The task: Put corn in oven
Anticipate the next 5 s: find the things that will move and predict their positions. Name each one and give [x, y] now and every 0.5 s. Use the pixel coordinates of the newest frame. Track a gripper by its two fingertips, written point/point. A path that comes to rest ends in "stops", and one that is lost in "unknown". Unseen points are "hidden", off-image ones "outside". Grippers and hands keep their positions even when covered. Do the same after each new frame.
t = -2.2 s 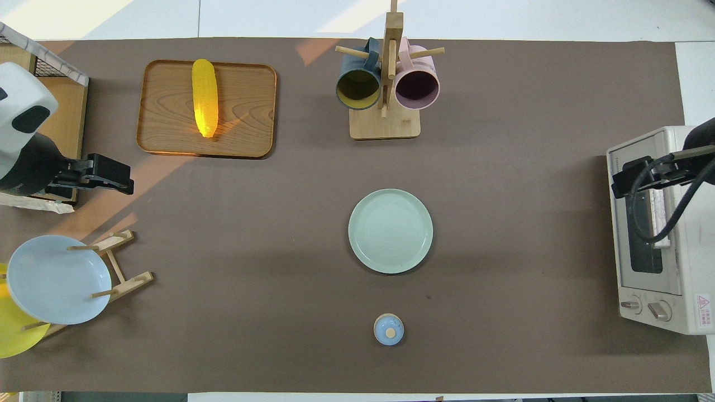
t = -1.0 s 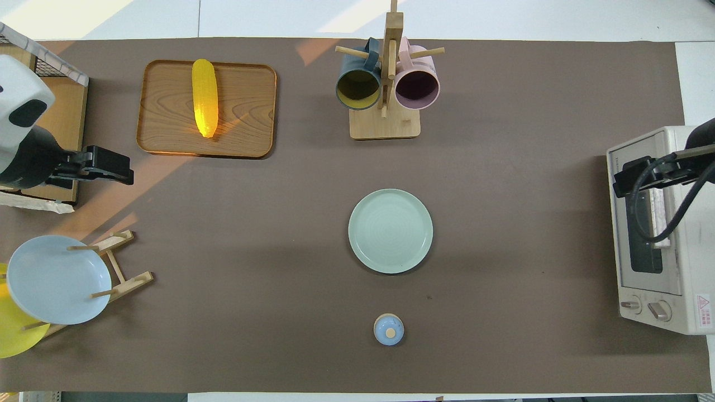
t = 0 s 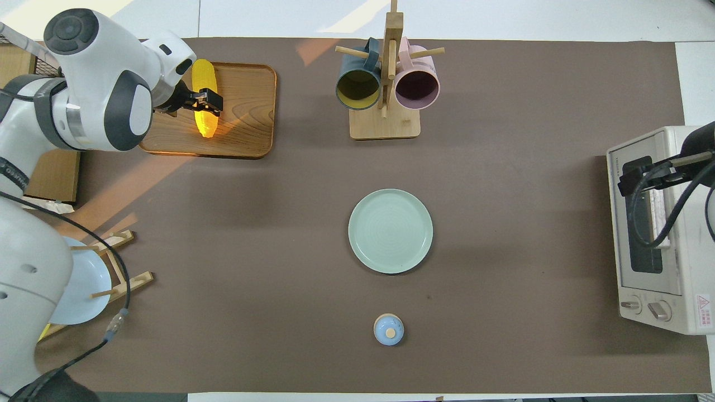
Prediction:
yellow corn cob: [206, 98] [206, 98] [206, 98] [205, 96] [262, 147] [332, 207] [385, 239] [394, 237] [393, 232] stops
toaster oven door: [643, 212] [643, 212] [643, 212] [643, 212] [643, 212] [636, 213] [602, 216] [582, 219] stops
robot's left gripper: [216, 107]/[176, 109] [220, 97]/[182, 97] [215, 94]/[190, 92] [218, 90]/[195, 90] [263, 134]/[234, 138] [353, 198]/[326, 201] [399, 228]/[374, 229] [406, 225]/[382, 226] [408, 224]/[378, 226] [369, 193]/[326, 197] [200, 127]/[152, 132]
robot's right gripper: [664, 179]/[624, 189] [639, 186]/[639, 186] [651, 183]/[651, 183] [648, 190]/[648, 190] [657, 195]/[657, 195] [644, 196]/[644, 196] [574, 199]/[574, 200] [544, 206]/[543, 206] [522, 210]/[521, 210] [525, 204]/[501, 207] [438, 197]/[395, 195]

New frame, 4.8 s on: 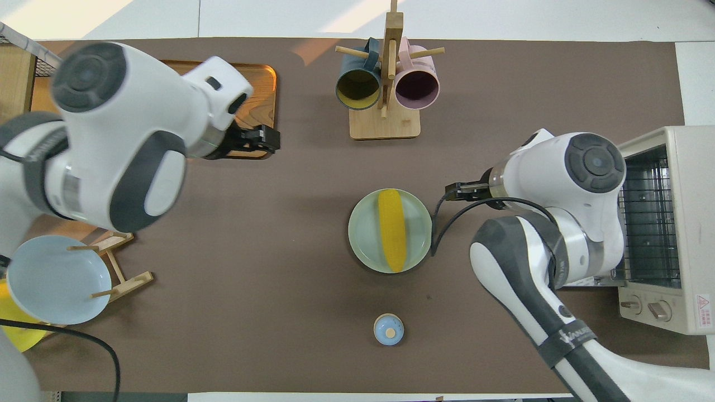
yellow corn cob: [392, 230] [392, 230] [392, 230] [398, 225] [477, 203] [594, 203] hidden hidden hidden [646, 219] [646, 219]
pale green plate: [391, 231] [391, 231] [391, 231] [399, 225] [468, 207] [595, 203] hidden [639, 209] hidden [639, 209] [639, 209]
robot's left gripper: [273, 146]/[226, 150] [149, 135]/[99, 142] [122, 181]/[62, 185] [131, 184]/[73, 187] [130, 171]/[71, 173] stops
robot's right gripper: [493, 195]/[459, 197] [364, 208]/[323, 204] [357, 220]/[327, 218] [359, 224]/[358, 224] [429, 205]/[428, 205] [562, 199]/[560, 199] [588, 205]/[587, 205] [606, 216]/[603, 217] [608, 216]/[591, 219] [542, 201]/[540, 201] [524, 215]/[524, 215]

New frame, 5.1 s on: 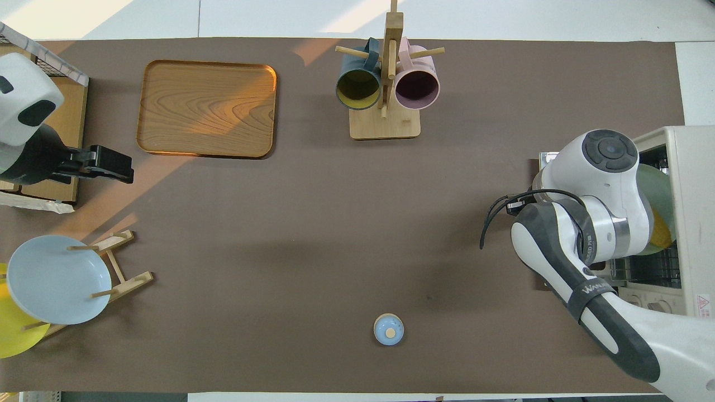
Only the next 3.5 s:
pale green plate: [639, 209] [639, 209] [639, 209] hidden hidden [657, 209] stops
toaster oven door: [581, 219] [581, 219] [592, 216] [627, 213] [643, 212] stops
robot's right gripper: [524, 216]/[524, 216] [536, 217]/[536, 217] [554, 213]/[554, 213] [635, 209]/[634, 209] [669, 224]/[668, 224] [684, 213]/[666, 217] [701, 197]/[643, 209] [699, 192]/[639, 201]

